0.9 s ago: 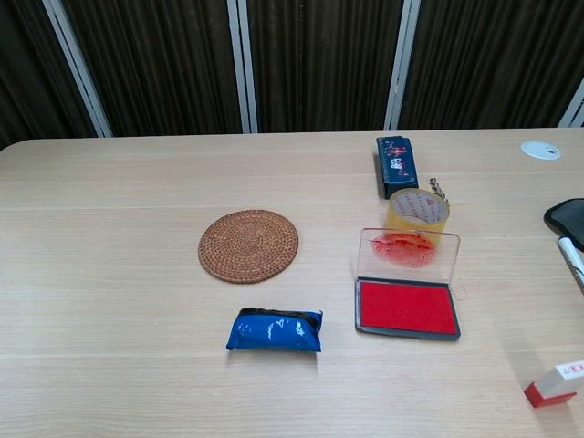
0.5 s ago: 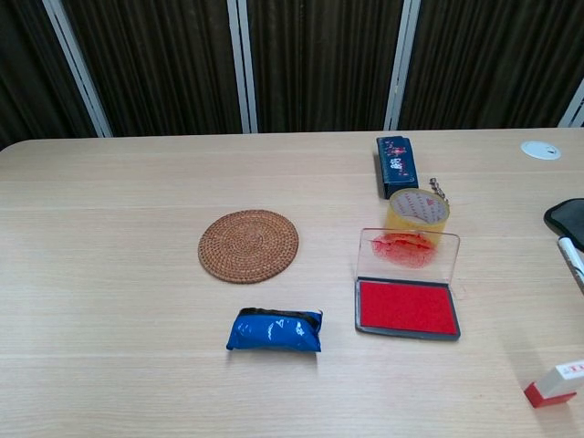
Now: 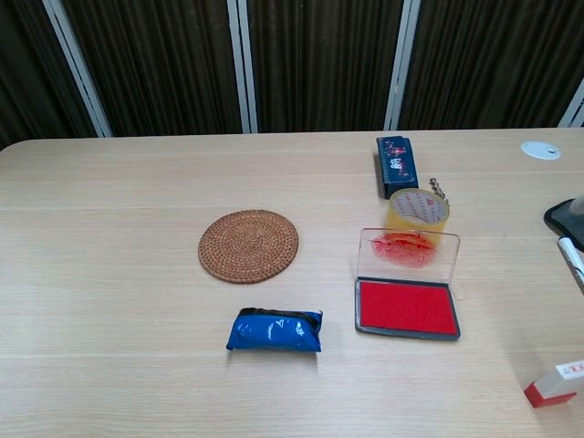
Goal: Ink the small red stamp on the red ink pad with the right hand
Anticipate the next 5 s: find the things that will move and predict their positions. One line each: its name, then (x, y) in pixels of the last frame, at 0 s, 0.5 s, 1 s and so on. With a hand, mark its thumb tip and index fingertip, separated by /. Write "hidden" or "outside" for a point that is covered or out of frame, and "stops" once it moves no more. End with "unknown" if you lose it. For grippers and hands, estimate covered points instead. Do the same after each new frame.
small red and white stamp: (556, 383) (556, 383) (556, 383) (556, 383) (553, 382) (531, 354) (469, 296) (412, 273) (412, 285) (416, 294) (417, 296)
right robot hand: (582, 278)/(572, 210) (582, 356)/(521, 306) (582, 381)/(519, 345) (579, 391)/(539, 357) (571, 387)/(544, 361) (544, 358)/(527, 337) (477, 296)/(463, 280) (414, 269)/(404, 255) (413, 282)/(402, 268) (415, 293)/(404, 280) (415, 294)/(405, 281)

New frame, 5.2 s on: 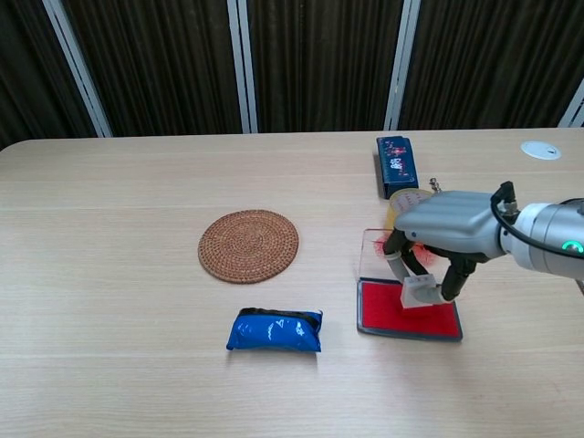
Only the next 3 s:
small red and white stamp: (418, 296) (471, 261) (516, 294) (519, 307) (525, 312) (525, 316) (523, 319)
right robot hand: (415, 293)/(405, 281) (474, 257)/(461, 242) (520, 292)/(508, 276) (524, 305)/(511, 289) (528, 307)/(515, 293) (532, 310)/(512, 294) (537, 318)/(511, 297)

